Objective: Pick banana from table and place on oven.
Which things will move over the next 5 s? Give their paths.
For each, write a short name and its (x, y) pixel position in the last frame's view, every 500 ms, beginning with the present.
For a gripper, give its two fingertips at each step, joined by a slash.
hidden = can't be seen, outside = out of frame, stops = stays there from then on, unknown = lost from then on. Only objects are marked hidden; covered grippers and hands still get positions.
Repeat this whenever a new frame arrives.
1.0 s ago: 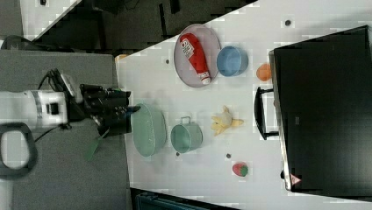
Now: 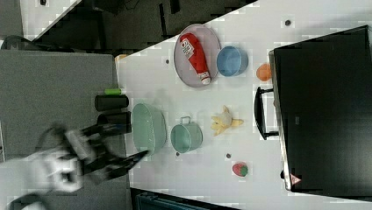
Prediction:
yellow plush peeled banana: (226, 121) (226, 121) (226, 121) (222, 119) (218, 116) (214, 114) (222, 114) (236, 116) (252, 118) (282, 123) (313, 128)
black two-finger gripper: (149, 151)/(127, 126) (182, 145)/(165, 123) (215, 139)/(203, 119) (218, 132)/(207, 116) (217, 127)/(206, 115) (215, 122)/(206, 114) (223, 123)/(214, 115) (236, 127)/(226, 116) (249, 130)/(237, 115) (265, 125)/(246, 106) (281, 120)/(254, 98)

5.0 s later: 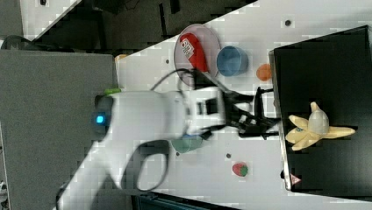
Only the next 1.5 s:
black two-finger gripper: (282, 120)/(255, 97) (236, 131)/(209, 106) (191, 142)/(163, 114) (145, 154)/(117, 123)

